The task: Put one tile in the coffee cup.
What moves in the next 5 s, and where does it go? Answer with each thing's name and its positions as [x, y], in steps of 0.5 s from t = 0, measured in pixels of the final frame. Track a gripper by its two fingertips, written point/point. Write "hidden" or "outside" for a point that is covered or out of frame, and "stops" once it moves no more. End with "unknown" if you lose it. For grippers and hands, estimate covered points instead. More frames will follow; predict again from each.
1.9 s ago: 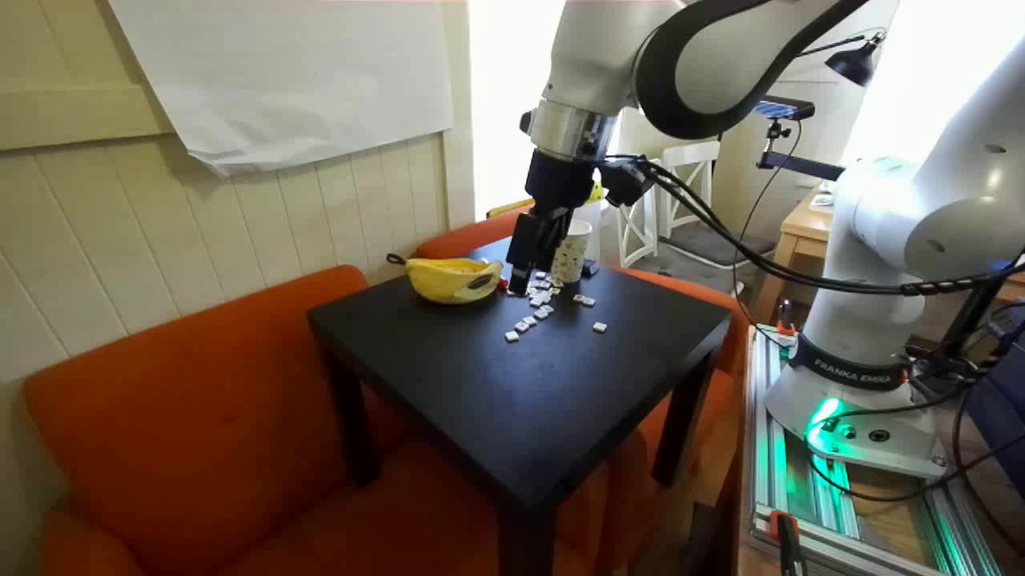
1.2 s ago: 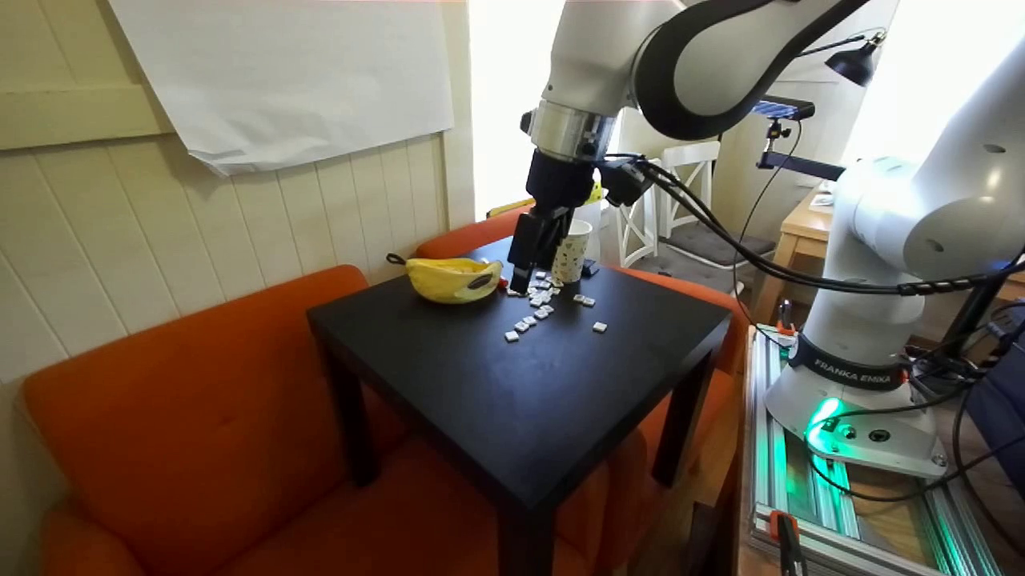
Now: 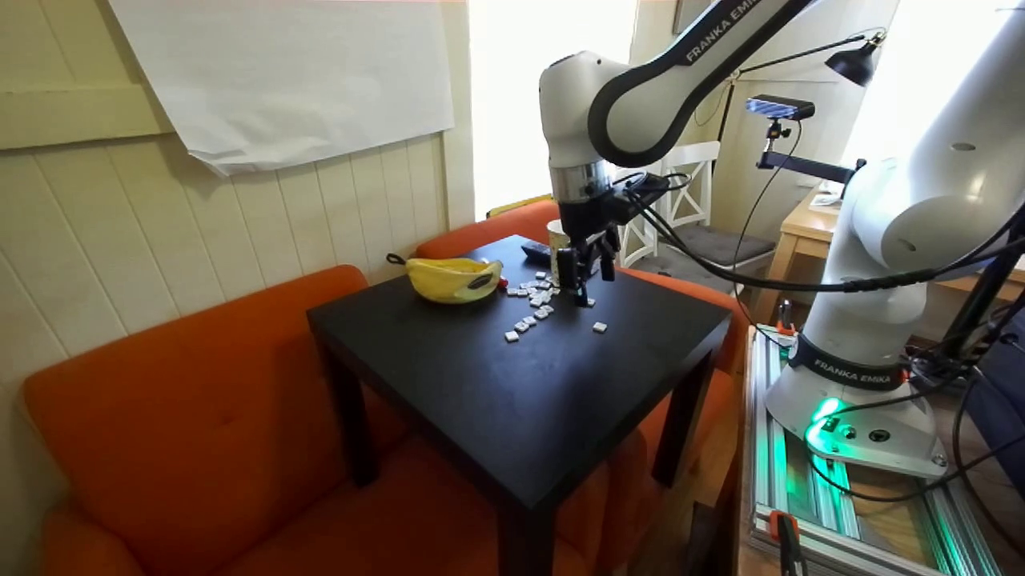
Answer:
small white tile: [599, 326] [599, 326] [600, 326] [602, 326] hidden hidden hidden [553, 200] [569, 192] [588, 201] [578, 211]
gripper: [607, 280]/[582, 304] [618, 303]/[591, 326] [611, 313]/[585, 334] [610, 321]/[595, 333] [607, 325]/[600, 330] [588, 309]/[581, 314] [548, 246]/[539, 247] [542, 208]/[533, 209] [572, 189]/[563, 192] [594, 196]/[585, 200] [581, 209]/[572, 212]

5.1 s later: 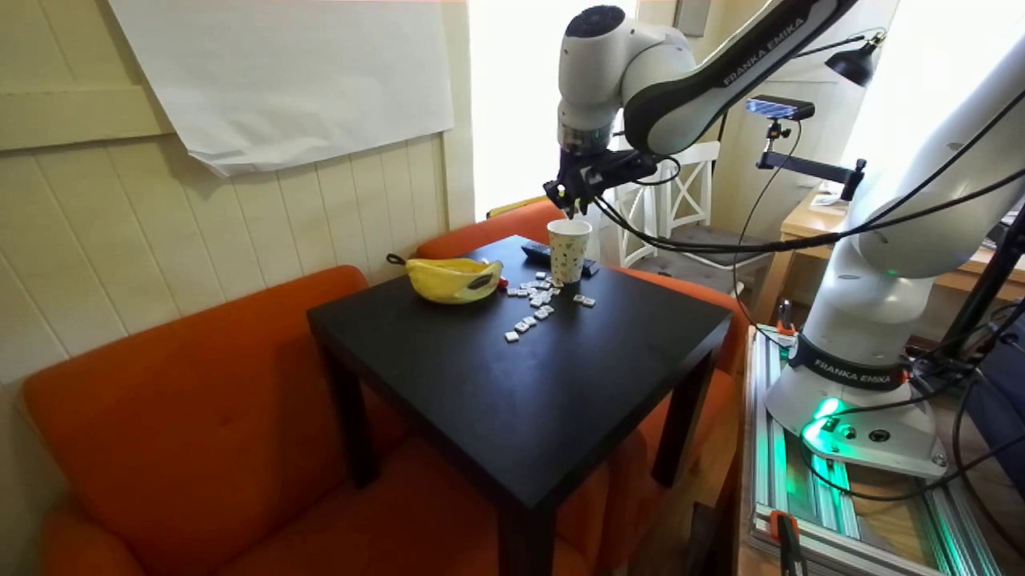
gripper: [581, 210]/[569, 214] [583, 203]/[550, 213] [577, 215]/[536, 227] [576, 250]/[538, 266] [572, 277]/[536, 293] [564, 294]/[536, 306] [562, 302]/[535, 313] [560, 303]/[533, 314] stops

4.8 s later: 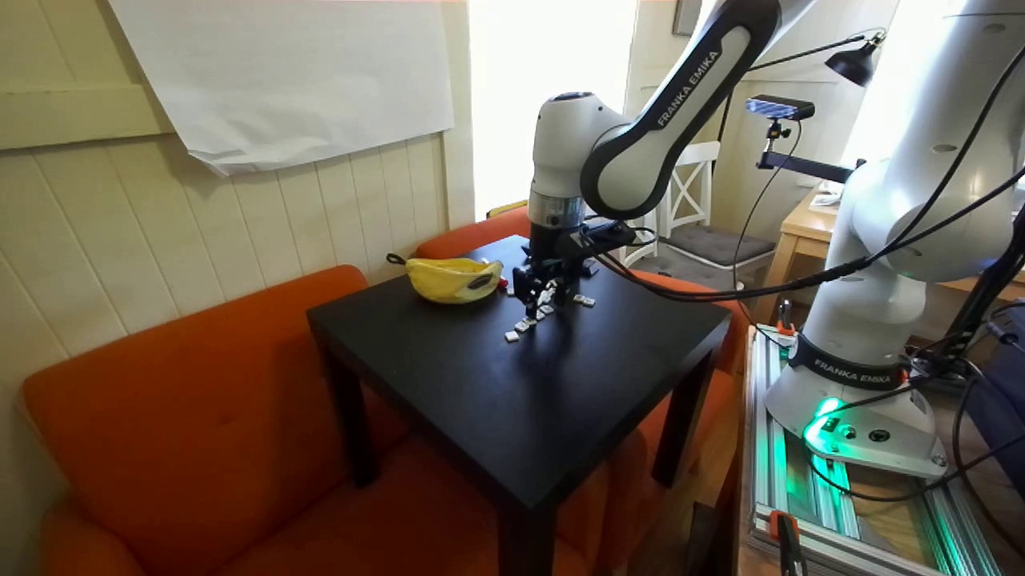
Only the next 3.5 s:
gripper: [557, 305]/[531, 316] [552, 306]/[533, 315] [545, 307]/[537, 311] [541, 308]/[540, 308] [540, 314]/[540, 314] [539, 309]/[535, 310] [545, 288]/[521, 297] [571, 252]/[533, 265]

